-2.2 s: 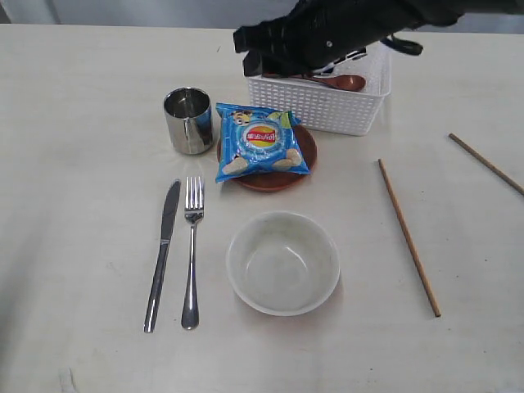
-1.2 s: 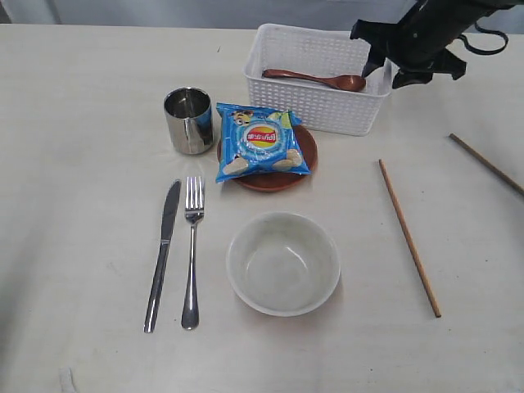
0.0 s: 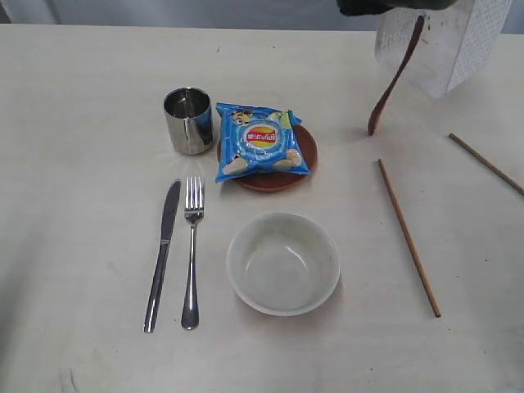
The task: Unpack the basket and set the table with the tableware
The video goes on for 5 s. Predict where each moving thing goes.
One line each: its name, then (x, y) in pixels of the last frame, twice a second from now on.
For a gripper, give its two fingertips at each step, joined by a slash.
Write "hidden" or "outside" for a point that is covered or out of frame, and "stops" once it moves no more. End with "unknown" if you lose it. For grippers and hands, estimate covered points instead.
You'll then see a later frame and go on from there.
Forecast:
white plastic basket: (445, 37) (440, 43) (342, 25) (329, 55) (322, 73) (322, 73) (324, 64) stops
dark red wooden spoon: (396, 76) (362, 140) (362, 140) (362, 140) (362, 140) (362, 140) (362, 140) (362, 140) (362, 140) (364, 140) (382, 152)
robot's right gripper: outside outside outside (359, 21)/(393, 26) (425, 66)/(457, 74) (381, 118)/(409, 134) (366, 98)/(393, 111) (374, 114)/(405, 125) (363, 127)/(391, 141) (362, 129)/(389, 144) (375, 138)/(381, 141)

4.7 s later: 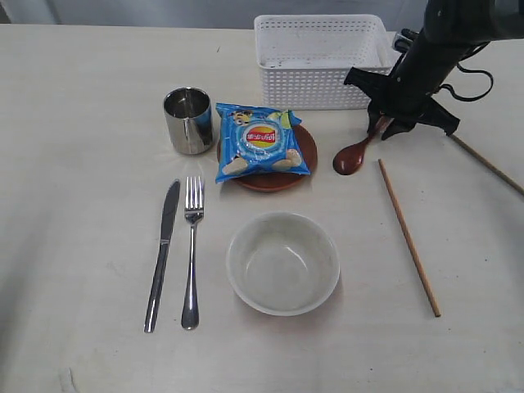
dark red wooden spoon: (367, 141) (391, 160) (315, 157) (262, 206) (269, 226) (275, 239) stops
wooden chopstick: (409, 237) (408, 237) (408, 237) (408, 237) (408, 237) (408, 237) (408, 237) (408, 237) (407, 237) (399, 234) (343, 231)
robot's right gripper: (366, 133)/(382, 141) (389, 149)/(395, 151) (316, 120)/(323, 122) (258, 178)/(266, 179) (263, 197)/(270, 196) (263, 194)/(304, 184) (391, 208)/(419, 203) (384, 234)/(408, 230) (389, 230)/(413, 224) (398, 239)/(403, 238) (323, 202)/(328, 203)

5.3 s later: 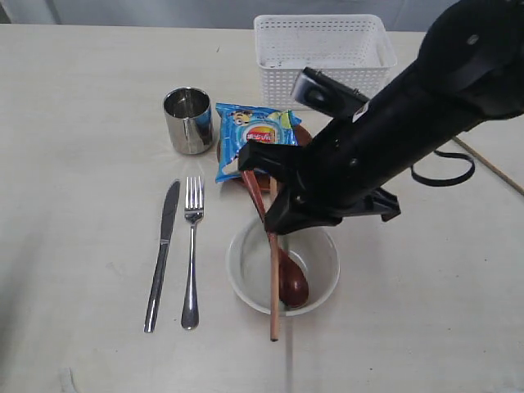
wooden chopstick: (274, 244) (256, 242) (264, 255) (269, 265) stops
wooden chopstick: (504, 178) (504, 178) (504, 178) (504, 178) (504, 178) (504, 178) (504, 178) (504, 178) (506, 179) (494, 196) (446, 165)
robot's right gripper: (270, 222)/(276, 223) (254, 231)/(259, 232) (267, 243)/(272, 245) (261, 254)/(279, 260) (245, 223)/(285, 230) (422, 94)/(465, 103) (507, 162)/outside (490, 176)/(517, 165) (495, 175)/(498, 174) (476, 176)/(480, 176) (435, 131)/(439, 133)

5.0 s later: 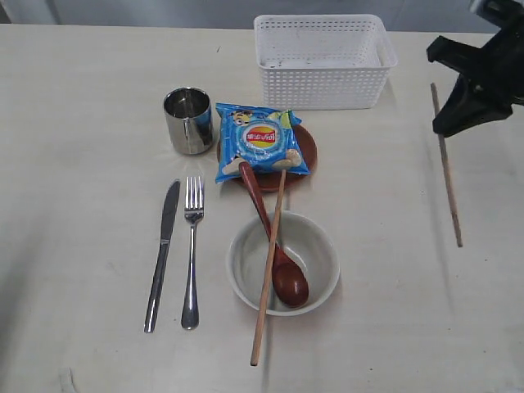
wooden chopstick: (446, 165) (341, 223) (279, 262) (281, 268) stops
robot's right gripper: (435, 131)/(439, 133) (279, 206)/(283, 208) (283, 217)/(288, 220) (250, 227)/(287, 242) (236, 216)/(271, 229) (300, 84)/(300, 84) outside outside outside outside outside

